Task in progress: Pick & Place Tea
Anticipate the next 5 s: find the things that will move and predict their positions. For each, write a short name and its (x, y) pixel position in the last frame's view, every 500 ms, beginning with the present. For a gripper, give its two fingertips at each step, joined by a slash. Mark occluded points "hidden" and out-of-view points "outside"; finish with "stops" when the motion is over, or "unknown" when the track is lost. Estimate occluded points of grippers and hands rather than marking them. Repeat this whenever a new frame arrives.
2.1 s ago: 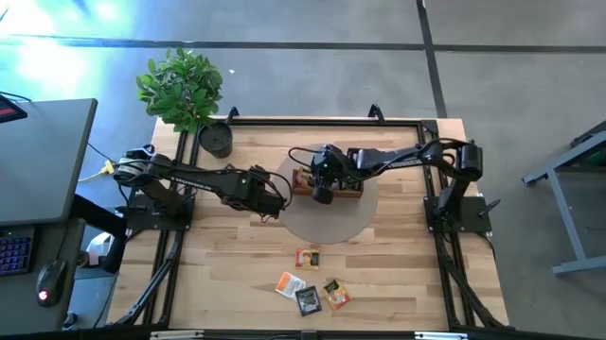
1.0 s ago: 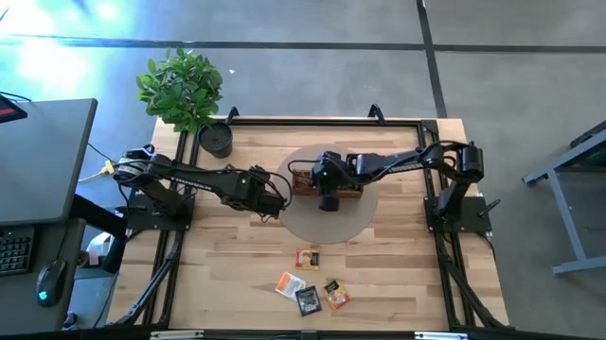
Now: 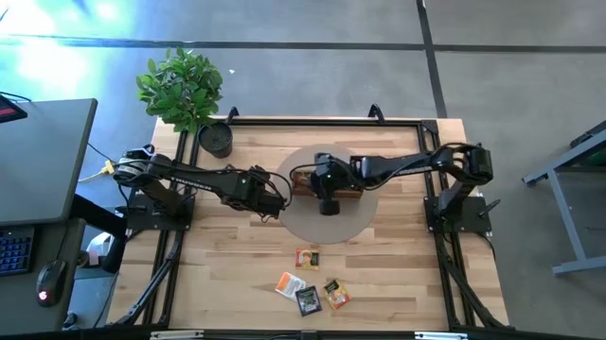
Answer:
robot's left gripper: (248, 183)/(253, 187) (248, 183)/(253, 188) (248, 184)/(253, 188) (248, 184)/(253, 188) (248, 183)/(253, 188) (248, 183)/(253, 188) (248, 183)/(253, 188) (250, 183)/(254, 188) (264, 187)/(268, 192) (273, 191)/(276, 197) (271, 195)/(274, 200)
robot's right gripper: (309, 191)/(309, 186) (309, 183)/(309, 178) (314, 184)/(314, 179) (313, 185)/(314, 180) (313, 185)/(314, 181) (312, 185)/(313, 182) (315, 180)/(315, 179) (318, 175)/(318, 175) (315, 175)/(315, 174) (316, 172)/(315, 167) (328, 189)/(326, 182)

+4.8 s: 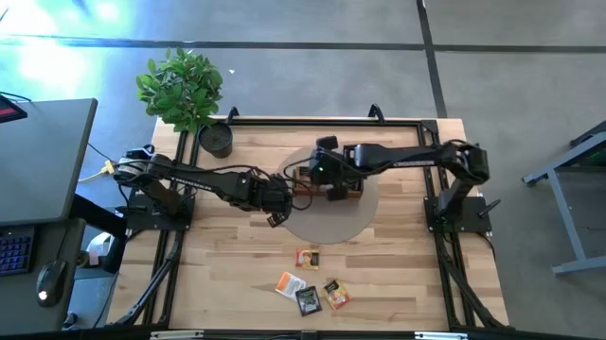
robot's left gripper: (273, 191)/(276, 197) (270, 212)/(272, 218) (289, 239)/(290, 246) (300, 258)/(300, 264) (312, 256)/(310, 263) (303, 255)/(302, 261) (296, 259)/(296, 265) (295, 263)/(296, 268) (300, 265)/(301, 271) (300, 265)/(301, 271) (306, 263)/(306, 269)
robot's right gripper: (321, 172)/(320, 165) (335, 217)/(333, 210) (323, 248)/(322, 240) (319, 256)/(319, 249) (326, 267)/(324, 260) (324, 258)/(324, 252) (324, 260)/(321, 253) (322, 261)/(319, 257) (322, 260)/(318, 256) (330, 254)/(325, 251) (324, 257)/(320, 254)

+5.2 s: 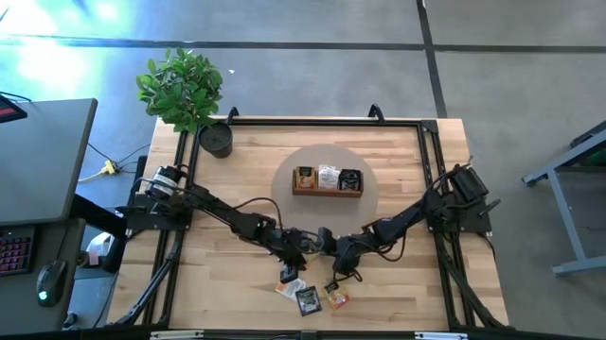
yellow tea packet: (308, 256) (308, 254) (307, 252) (305, 250) (307, 250) (310, 250) (310, 247) (309, 243) (314, 211) (312, 189) (303, 180)
robot's left gripper: (306, 265)/(306, 271) (308, 266)/(308, 271) (301, 249)/(302, 255) (283, 234)/(285, 240) (290, 247)/(290, 254) (299, 253)/(299, 259) (305, 246)/(305, 252) (305, 247)/(306, 254) (302, 240)/(303, 247) (298, 231)/(300, 238) (297, 232)/(299, 238)
robot's right gripper: (322, 250)/(318, 248) (320, 252)/(318, 250) (324, 253)/(323, 249) (324, 256)/(323, 247) (315, 243)/(318, 234) (314, 246)/(316, 239) (314, 249)/(315, 243) (314, 245)/(315, 243) (316, 232)/(316, 232) (307, 185)/(307, 185) (306, 181)/(306, 180)

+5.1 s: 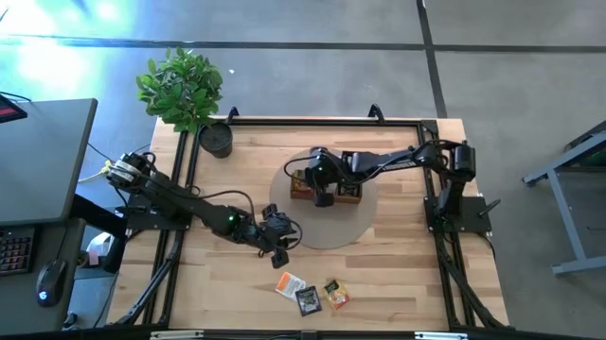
yellow tea packet: (336, 294) (336, 294) (336, 294) (336, 294) (336, 294) (335, 294) (334, 291) (333, 287) (332, 284) (330, 280) (324, 267)
robot's left gripper: (297, 233)/(298, 240) (294, 232)/(296, 238) (296, 234)/(297, 240) (306, 246)/(307, 252) (310, 243)/(311, 248) (324, 271)/(324, 276) (324, 269)/(326, 274) (326, 277)/(327, 282) (323, 275)/(325, 280) (324, 279)/(325, 282) (325, 276)/(325, 276)
robot's right gripper: (306, 181)/(306, 180) (309, 177)/(309, 168) (330, 216)/(329, 207) (351, 296)/(345, 286) (348, 303)/(347, 302) (344, 303)/(344, 302) (343, 294)/(343, 294) (342, 291)/(341, 291) (340, 288)/(340, 288) (335, 281)/(335, 281) (338, 282)/(337, 281)

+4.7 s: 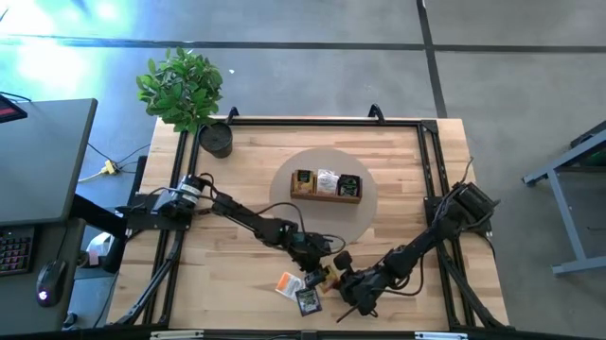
yellow tea packet: (329, 279) (320, 247) (310, 201) hidden hidden (303, 179) stops
robot's left gripper: (324, 281)/(324, 281) (322, 263)/(322, 263) (298, 187)/(298, 187) (298, 179)/(298, 179) (299, 179)/(299, 182) (296, 173)/(297, 184) (286, 182)/(289, 194) (264, 221)/(268, 233) (291, 273)/(291, 284) (302, 295)/(299, 306) (304, 302)/(300, 314)
robot's right gripper: (335, 281)/(335, 281) (342, 282)/(342, 281) (349, 272)/(349, 272) (349, 270)/(349, 269) (350, 270)/(350, 269) (350, 269)/(349, 269) (345, 277)/(345, 276) (329, 284)/(328, 280) (318, 293)/(315, 283) stops

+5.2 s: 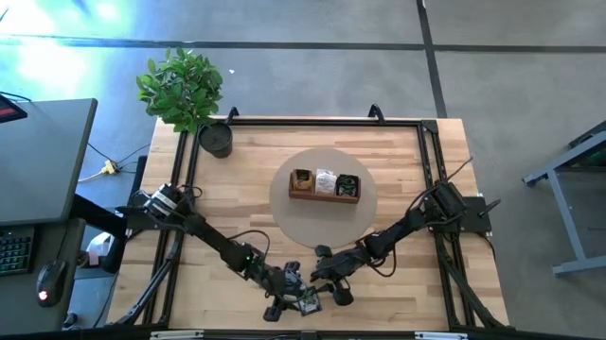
white and orange tea packet: (294, 285) (301, 282) (306, 275) (308, 270) (309, 268) (309, 268) (310, 267) (310, 267) (307, 264) stops
black tea packet: (309, 300) (311, 301) (307, 298) (303, 295) (305, 290) (310, 285) (314, 280) (316, 276) (326, 257) (335, 228) (344, 198)
robot's left gripper: (305, 301)/(300, 312) (301, 301)/(298, 312) (307, 288)/(305, 298) (306, 285)/(304, 296) (297, 301)/(293, 312) (300, 295)/(297, 306) (305, 287)/(302, 298) (311, 280)/(309, 291) (306, 258)/(306, 270) (302, 230)/(304, 241) (304, 221)/(307, 232)
robot's right gripper: (316, 294)/(312, 284) (315, 293)/(312, 285) (316, 296)/(314, 290) (320, 292)/(318, 287) (323, 287)/(321, 282) (321, 284)/(321, 277) (321, 286)/(322, 278) (320, 281)/(321, 275) (327, 270)/(327, 269) (353, 180)/(353, 180) (360, 169)/(360, 169)

